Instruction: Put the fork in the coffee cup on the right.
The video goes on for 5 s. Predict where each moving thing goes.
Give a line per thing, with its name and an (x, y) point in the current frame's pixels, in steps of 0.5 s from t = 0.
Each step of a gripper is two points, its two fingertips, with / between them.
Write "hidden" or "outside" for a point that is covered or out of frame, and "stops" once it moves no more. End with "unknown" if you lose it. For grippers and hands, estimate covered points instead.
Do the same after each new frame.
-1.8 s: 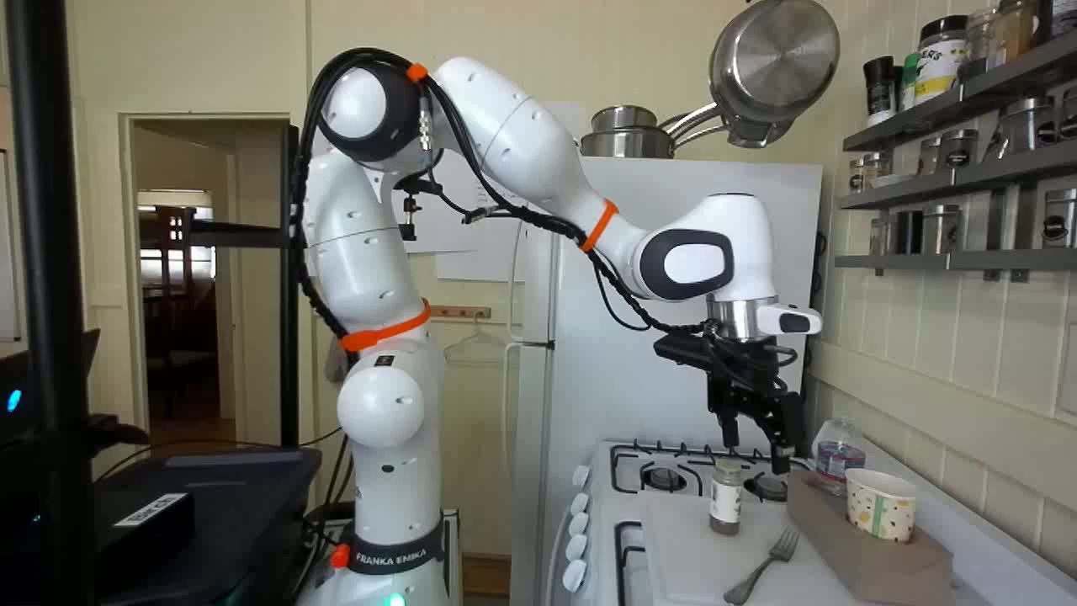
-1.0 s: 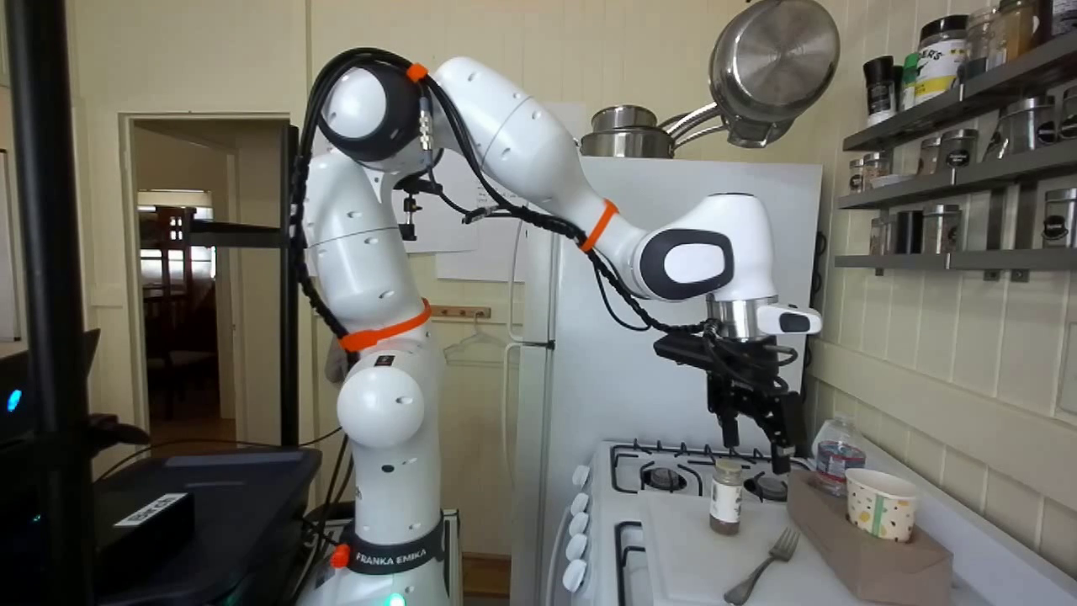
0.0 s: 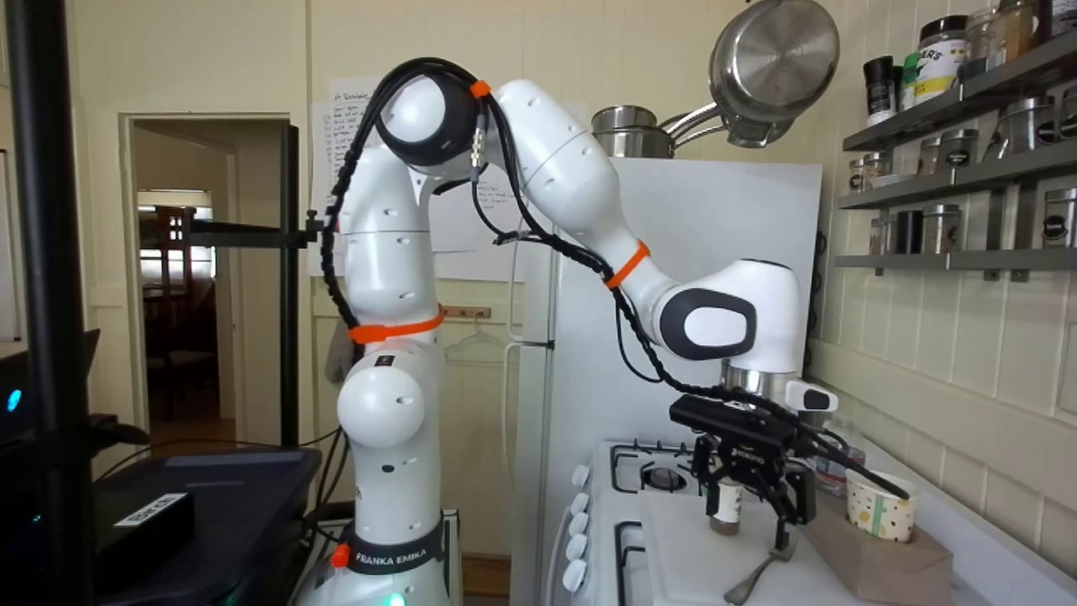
metal fork: (762, 567) (762, 567) (762, 567) (773, 572) (766, 566) (764, 564) (764, 564) (764, 564) (764, 563) (768, 545) (772, 494)
gripper: (779, 547)/(714, 517) (787, 586)/(727, 556) (802, 583)/(762, 565) (779, 568)/(777, 567) (792, 572)/(768, 562) (802, 561)/(765, 548) (793, 563)/(765, 553) (788, 560)/(761, 549) (773, 568)/(763, 563) (784, 550)/(778, 548) (777, 485)/(771, 484)

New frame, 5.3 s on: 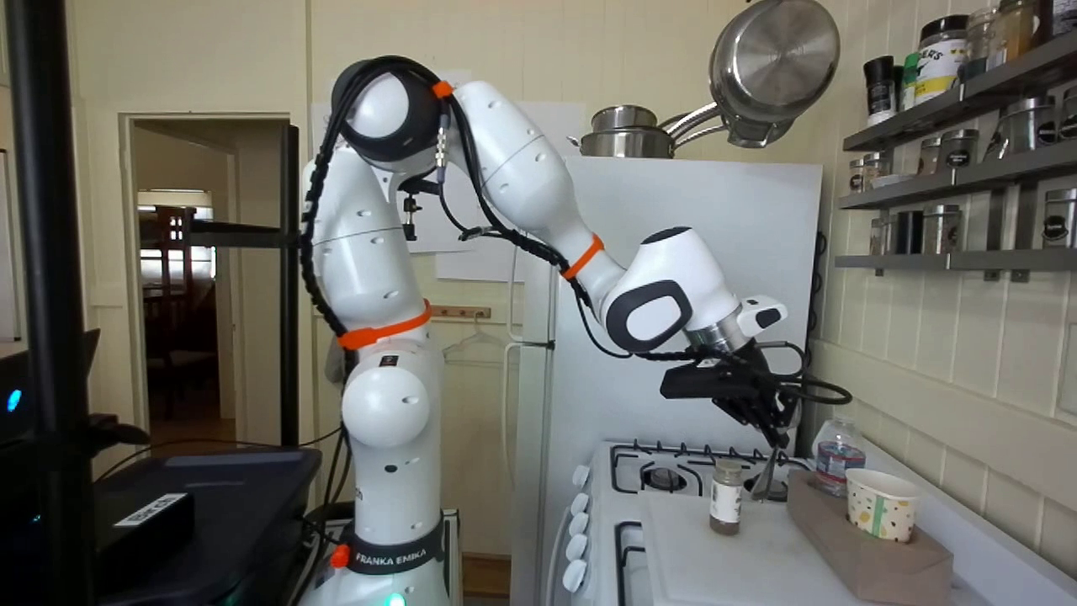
metal fork: (772, 458) (797, 417) (836, 380) (882, 385) (890, 391) (896, 397) (900, 405) (900, 428) (899, 441) (898, 458) (898, 476)
gripper: (782, 444)/(777, 444) (806, 400)/(801, 400) (845, 367)/(839, 367) (888, 385)/(882, 385) (911, 403)/(904, 402) (909, 392)/(903, 392) (907, 409)/(901, 408) (904, 432)/(898, 430) (907, 440)/(901, 438) (901, 473)/(895, 471) (898, 474)/(878, 467)

